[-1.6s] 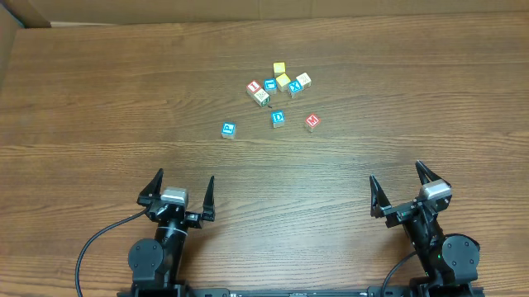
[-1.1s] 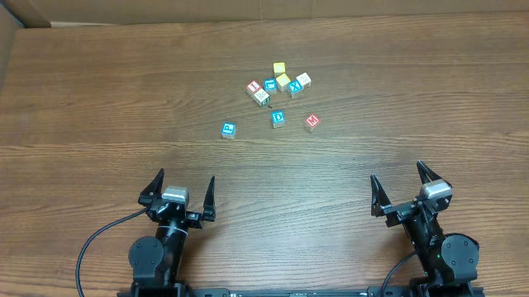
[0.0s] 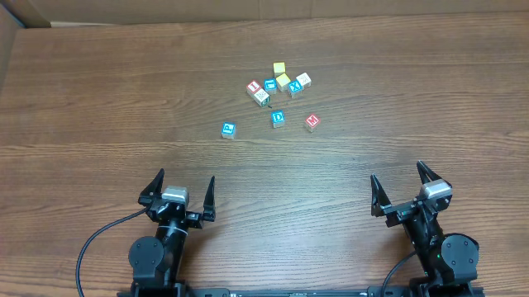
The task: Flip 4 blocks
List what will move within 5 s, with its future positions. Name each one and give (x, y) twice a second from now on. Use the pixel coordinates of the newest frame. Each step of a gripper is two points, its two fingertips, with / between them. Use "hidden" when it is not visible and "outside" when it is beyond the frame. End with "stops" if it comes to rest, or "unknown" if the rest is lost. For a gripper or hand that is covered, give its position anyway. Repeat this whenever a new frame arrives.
robot's left gripper: (166, 171)/(209, 178) (166, 171)/(209, 178) (166, 171)/(209, 178) (166, 171)/(210, 178) (177, 172)/(218, 180) (183, 173)/(223, 183) (174, 173)/(217, 185) (159, 131)/(207, 138) (162, 90)/(208, 92) (160, 101)/(179, 98) (143, 112)/(189, 100)
robot's right gripper: (373, 175)/(416, 162) (373, 175)/(416, 162) (379, 172)/(424, 163) (379, 172)/(424, 162) (373, 176)/(415, 164) (371, 179)/(412, 167) (381, 181)/(426, 168) (386, 152)/(433, 142) (368, 84)/(413, 82) (360, 88)/(376, 88) (304, 106)/(334, 100)

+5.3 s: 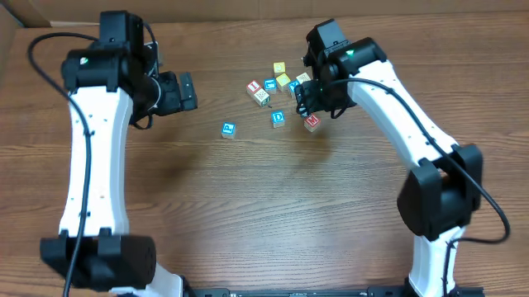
red M block: (312, 122) (312, 122) hidden (310, 120) (311, 123) (323, 131) (310, 159) (298, 175) stops
robot's left gripper: (151, 112)/(194, 101) (159, 114)/(199, 103) (140, 110)/(178, 93) (133, 113)/(170, 93) stops
robot's right gripper: (301, 110)/(331, 103) (298, 121)/(325, 113) (306, 133)/(320, 129) (299, 125)/(319, 119) (302, 120)/(312, 117) (321, 124)/(332, 124) (305, 155)/(316, 156) (293, 176)/(303, 176) (287, 176)/(310, 178) (287, 161)/(311, 161) (266, 107)/(295, 104)

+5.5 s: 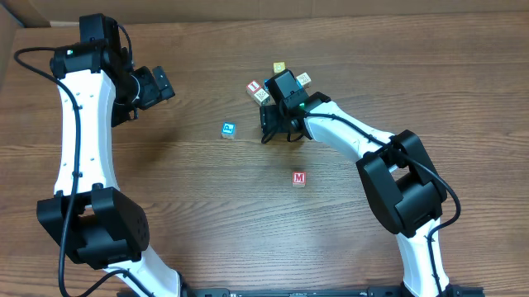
robot's right gripper: (265, 121)/(290, 118) (272, 119)/(286, 117) (273, 120)/(287, 117) (275, 116)/(284, 114) (281, 114)/(290, 112) (271, 164)/(281, 163) (274, 171)/(284, 171) (265, 169)/(286, 169) (257, 144)/(260, 144) (264, 160)/(268, 159) (264, 162)/(272, 160)

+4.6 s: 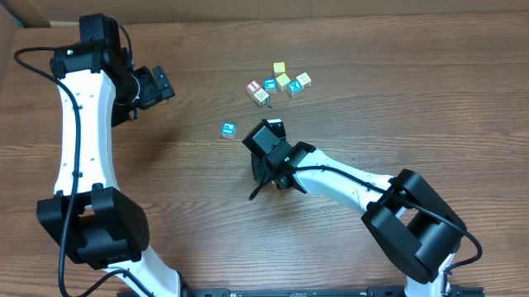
robot's right gripper: (266, 162)/(270, 161) (260, 161)/(268, 159) (251, 176)/(257, 174) (263, 181)/(269, 179) (269, 182)/(276, 180) (271, 177)/(279, 176) (269, 150)/(275, 150) (284, 158)/(284, 158) (287, 164)/(287, 164) stops

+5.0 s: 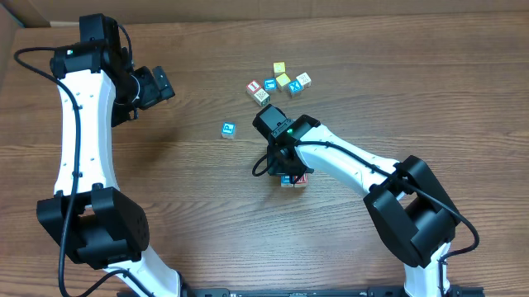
robot's right gripper: (287, 168)/(287, 168) (274, 165)/(275, 165) (272, 178)/(274, 178) (278, 181)/(281, 180) (267, 169)/(276, 167) (227, 115)/(255, 115) (217, 135)/(246, 132) (220, 127)/(241, 126) (220, 127)/(241, 126) (236, 133)/(244, 133) (252, 143)/(263, 142)

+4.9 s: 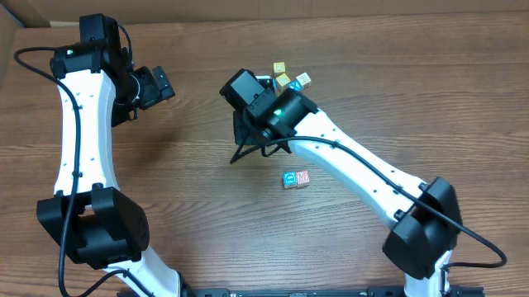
robot's right gripper: (249, 133)/(260, 132) (243, 184)/(275, 177) (239, 181)/(262, 177) (220, 204)/(220, 204) (217, 218)/(217, 218) (232, 204)/(232, 204) (239, 192)/(240, 192) (230, 180)/(232, 179) (242, 187)/(249, 185) (256, 176)/(262, 174) (259, 178)/(267, 176)

